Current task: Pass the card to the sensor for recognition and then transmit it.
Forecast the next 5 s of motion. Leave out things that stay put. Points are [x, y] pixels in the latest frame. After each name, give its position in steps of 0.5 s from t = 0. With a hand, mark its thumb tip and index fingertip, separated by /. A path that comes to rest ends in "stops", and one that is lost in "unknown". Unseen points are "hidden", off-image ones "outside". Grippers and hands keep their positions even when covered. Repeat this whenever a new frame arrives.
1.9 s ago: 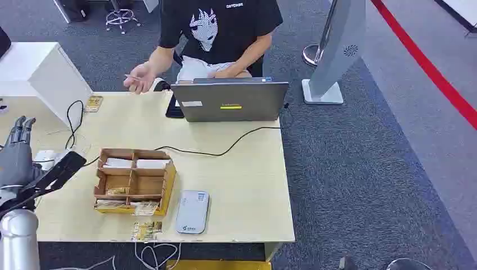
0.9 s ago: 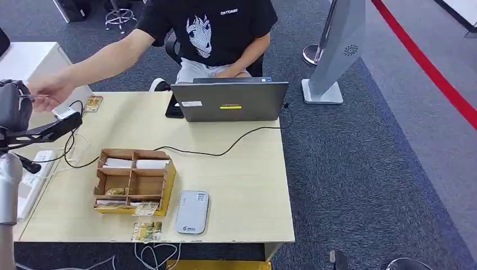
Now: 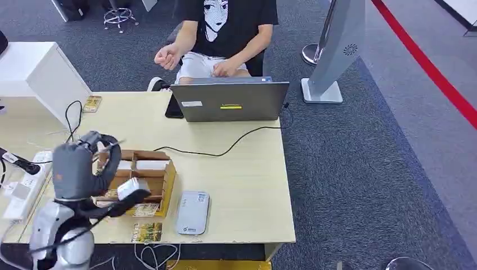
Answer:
white ID card: [109, 148] [174, 198] [186, 210] [185, 214] [184, 212] [147, 174] [105, 143] [63, 127] [58, 114] [75, 111] [92, 109]
left robot hand: [113, 148]/[106, 142] [175, 195]/[168, 192] [185, 213]/[182, 207] [185, 216]/[182, 210] [184, 214]/[181, 208] [153, 174]/[152, 168] [113, 143]/[114, 137] [66, 129]/[65, 122] [60, 124]/[58, 115] [94, 158]/[86, 136] [128, 191]/[113, 157]
right robot hand: [332, 269]/[342, 262] outside outside outside outside outside [320, 269]/[329, 257] [317, 269]/[325, 253] [315, 269]/[323, 251] outside outside
human hand on the left: [159, 58]/[158, 63] [213, 77]/[208, 83] [213, 77]/[208, 83] [213, 77]/[208, 83] [213, 77]/[208, 83] [212, 67]/[211, 73] [171, 65]/[173, 71] [67, 110]/[70, 128] [70, 101]/[67, 114] [108, 92]/[103, 102] [145, 84]/[139, 91]
human hand on the right: [215, 67]/[215, 74] [238, 75]/[239, 81] [231, 75]/[226, 80] [231, 75]/[226, 80] [231, 75]/[226, 80] [231, 75]/[226, 80] [236, 74]/[237, 80] [240, 75]/[237, 81] [241, 76]/[237, 81] [238, 75]/[233, 81] [235, 75]/[230, 80]

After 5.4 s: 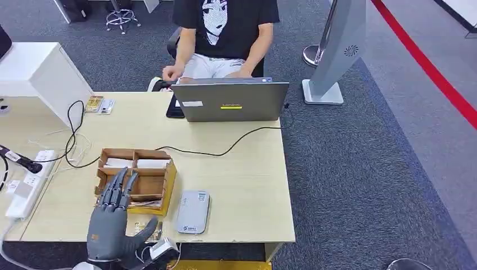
left robot hand: [155, 219]/[136, 174] [148, 226]/[136, 184] [140, 234]/[137, 193] [132, 235]/[133, 195] [127, 228]/[127, 188] [116, 226]/[117, 185] [93, 226]/[95, 183] [88, 219]/[91, 177] [101, 210]/[105, 166] [113, 207]/[118, 165] [123, 210]/[130, 171]
human hand on the left: [175, 77]/[168, 81] [183, 77]/[176, 82] [191, 78]/[185, 83] [196, 78]/[190, 84] stops

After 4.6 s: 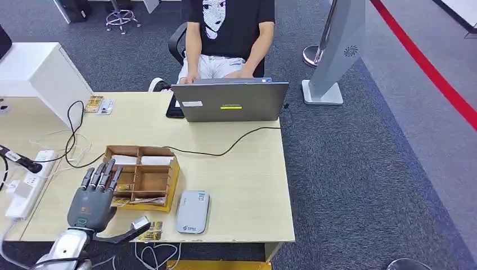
yellow printed card: [118, 201] hidden hidden hidden [119, 195] [106, 174] [73, 140] [39, 107] [46, 112] [74, 102] [130, 103]
left robot hand: [115, 207]/[121, 166] [124, 211]/[133, 172] [124, 208]/[130, 181] [123, 206]/[128, 190] [121, 199]/[126, 190] [107, 177]/[111, 169] [74, 144]/[75, 136] [41, 110]/[39, 102] [48, 121]/[46, 109] [66, 152]/[54, 138] [78, 219]/[30, 265]
human hand on the left: [196, 78]/[190, 84] [196, 78]/[190, 84] [196, 78]/[190, 84] [196, 78]/[190, 84] [196, 78]/[190, 84] [171, 80]/[165, 86] [108, 84]/[103, 92] [45, 89]/[41, 98] [52, 91]/[47, 107] [77, 82]/[69, 97] [140, 89]/[134, 95]
human hand on the right: [230, 75]/[224, 80] [230, 75]/[224, 80] [230, 75]/[224, 80] [230, 75]/[224, 80] [230, 75]/[224, 80] [232, 75]/[226, 80] [235, 75]/[230, 81] [238, 75]/[234, 81] [238, 75]/[234, 81] [238, 75]/[233, 81] [234, 66]/[228, 72]

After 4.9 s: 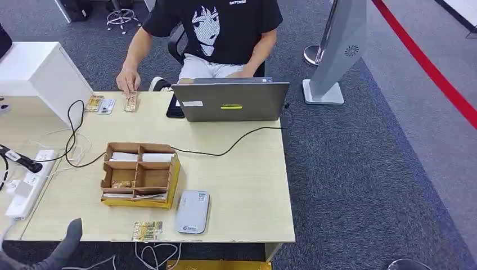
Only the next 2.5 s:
yellow printed card: [131, 102] [125, 105] [119, 107] stops
human hand on the left: [133, 90]/[128, 96] [164, 83]/[159, 88] [190, 78]/[185, 82] [192, 80]/[186, 84] stops
human hand on the right: [236, 75]/[230, 81] [228, 34]/[220, 39] [222, 1]/[212, 5] outside outside outside

